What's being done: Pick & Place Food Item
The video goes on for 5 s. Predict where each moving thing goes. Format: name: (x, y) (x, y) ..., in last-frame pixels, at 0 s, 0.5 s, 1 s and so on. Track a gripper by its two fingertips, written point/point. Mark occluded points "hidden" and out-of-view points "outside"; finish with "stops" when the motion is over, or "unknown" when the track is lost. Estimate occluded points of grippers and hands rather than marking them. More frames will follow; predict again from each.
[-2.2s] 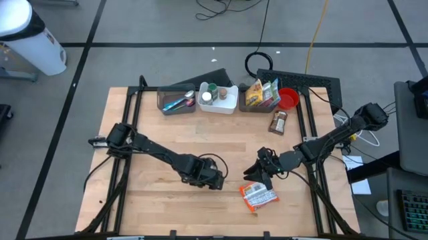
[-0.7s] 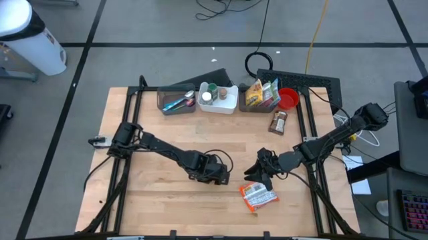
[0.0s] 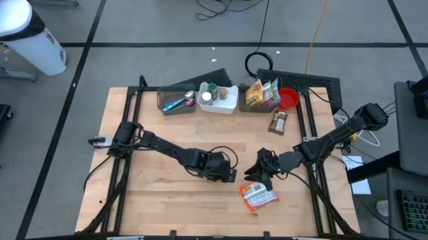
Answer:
robot's left gripper: (222, 178)/(229, 179) (218, 187)/(224, 190) (194, 191)/(202, 194) (198, 168)/(205, 165) (200, 163)/(208, 165) (190, 158)/(197, 161) (185, 139)/(192, 142) (169, 126)/(175, 132) (166, 123)/(172, 130) stops
robot's right gripper: (244, 179)/(244, 174) (245, 180)/(245, 176) (246, 180)/(246, 175) (242, 169)/(243, 164) (242, 168)/(243, 163) (240, 171)/(240, 166) (218, 172)/(217, 166) (206, 171)/(209, 159) (212, 165)/(218, 155) (210, 168)/(217, 159) (212, 172)/(218, 162)

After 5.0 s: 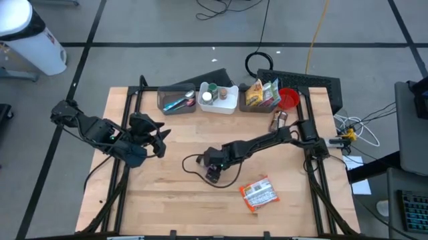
purple-label spice bottle: (209, 163) (208, 163) (208, 161) (209, 154) (216, 145) (224, 136) (231, 136) (233, 135) (232, 132) (231, 130) (229, 128)
robot's left gripper: (165, 124)/(171, 130) (165, 125)/(171, 131) (165, 125)/(171, 131) (165, 124)/(171, 131) (168, 121)/(174, 128) (197, 124)/(198, 133) (221, 128)/(222, 137) (222, 129)/(223, 137) (221, 129)/(222, 139) (220, 124)/(223, 138) (221, 121)/(224, 135)
robot's right gripper: (212, 172)/(218, 162) (215, 173)/(221, 164) (215, 171)/(220, 164) (213, 160)/(217, 154) (216, 140)/(220, 133) (230, 141)/(232, 132) (238, 141)/(238, 131) (239, 137)/(239, 128) (239, 136)/(239, 127) (236, 134)/(238, 125) (235, 136)/(235, 127)

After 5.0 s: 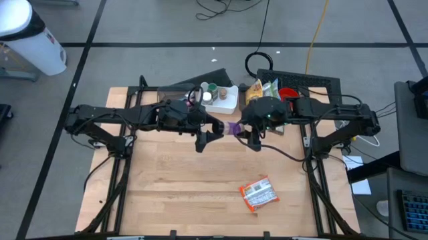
purple-label spice bottle: (229, 128) (229, 126) (229, 129) (229, 129) (229, 128) (228, 127) (227, 128) (226, 115) (225, 103) (224, 93) (222, 93)
robot's left gripper: (221, 121)/(224, 135) (222, 121)/(225, 132) (223, 119)/(226, 131) (222, 122)/(225, 133) (222, 122)/(224, 133) (221, 122)/(223, 132) (221, 122)/(222, 132) (216, 98)/(219, 106) (220, 80)/(224, 87) (220, 87)/(224, 94) (215, 88)/(220, 94)
robot's right gripper: (235, 136)/(235, 127) (235, 136)/(235, 127) (236, 137)/(237, 128) (236, 137)/(237, 128) (235, 136)/(236, 127) (235, 136)/(236, 127) (237, 137)/(238, 124) (258, 120)/(262, 108) (254, 121)/(259, 112) (258, 123)/(255, 121) (265, 121)/(260, 120)

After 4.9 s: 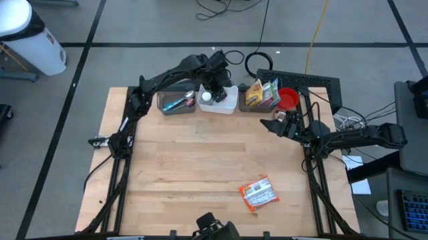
robot's left gripper: (216, 88)/(221, 94) (215, 93)/(220, 99) (216, 97)/(220, 104) (216, 96)/(221, 104) (219, 85)/(225, 94) (223, 76)/(230, 83) (251, 115)/(254, 125) (224, 110)/(226, 119) (189, 121)/(187, 129) (190, 141)/(189, 146) (184, 116)/(186, 120)
robot's right gripper: (265, 121)/(260, 120) (264, 122)/(259, 121) (263, 122)/(259, 122) (263, 122)/(259, 122) (263, 123)/(259, 122) (264, 116)/(261, 116) (264, 114)/(262, 114) (262, 113)/(262, 114) (261, 112)/(261, 115) (262, 106)/(258, 105) (247, 113)/(254, 106)

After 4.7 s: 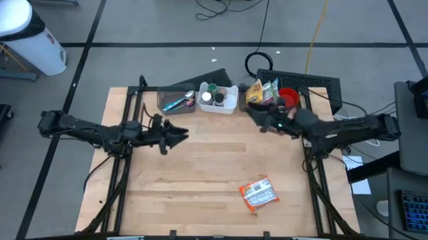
brown and orange snack packet: (278, 123) (278, 123) (278, 123) (278, 123) (278, 123) (278, 123) (278, 123) (276, 122) (274, 122) (267, 123) (259, 125)
robot's left gripper: (190, 132)/(189, 138) (183, 114)/(186, 119) (184, 114)/(185, 117) (184, 113)/(185, 116) (185, 115)/(186, 119) (185, 115)/(186, 118) (184, 113)/(186, 116) (184, 111)/(186, 114) (184, 111)/(186, 115) (186, 115)/(187, 120) (202, 121)/(203, 129)
robot's right gripper: (246, 107)/(248, 103) (252, 111)/(260, 105) (264, 119)/(273, 114) (277, 132)/(287, 129) (275, 140)/(285, 139) (275, 140)/(284, 141) (274, 133)/(282, 135) (274, 133)/(278, 134) (272, 133)/(272, 133) (260, 121)/(260, 121) (257, 120)/(257, 120)

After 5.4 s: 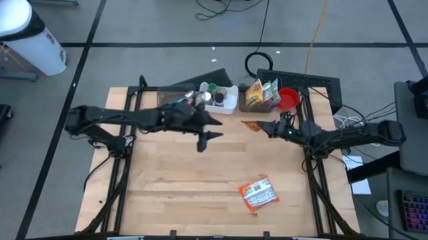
brown and orange snack packet: (253, 126) (247, 129) (247, 131) (247, 130) (248, 129) (246, 131) (241, 119) (233, 122) (227, 128) (228, 131) (229, 133)
robot's left gripper: (222, 124)/(223, 134) (236, 120)/(236, 130) (240, 120)/(240, 130) (239, 117)/(240, 124) (240, 121)/(240, 122) (240, 122)/(240, 123) (232, 115)/(232, 115) (227, 115)/(227, 115) (223, 126)/(223, 126) stops
robot's right gripper: (256, 122)/(256, 122) (250, 124)/(250, 124) (249, 124)/(249, 124) (249, 123)/(249, 123) (250, 122)/(250, 122) (252, 119)/(252, 119) (258, 112)/(254, 112) (244, 121)/(243, 116) (238, 118)/(239, 109) (229, 128)/(228, 120) (229, 129)/(229, 122)

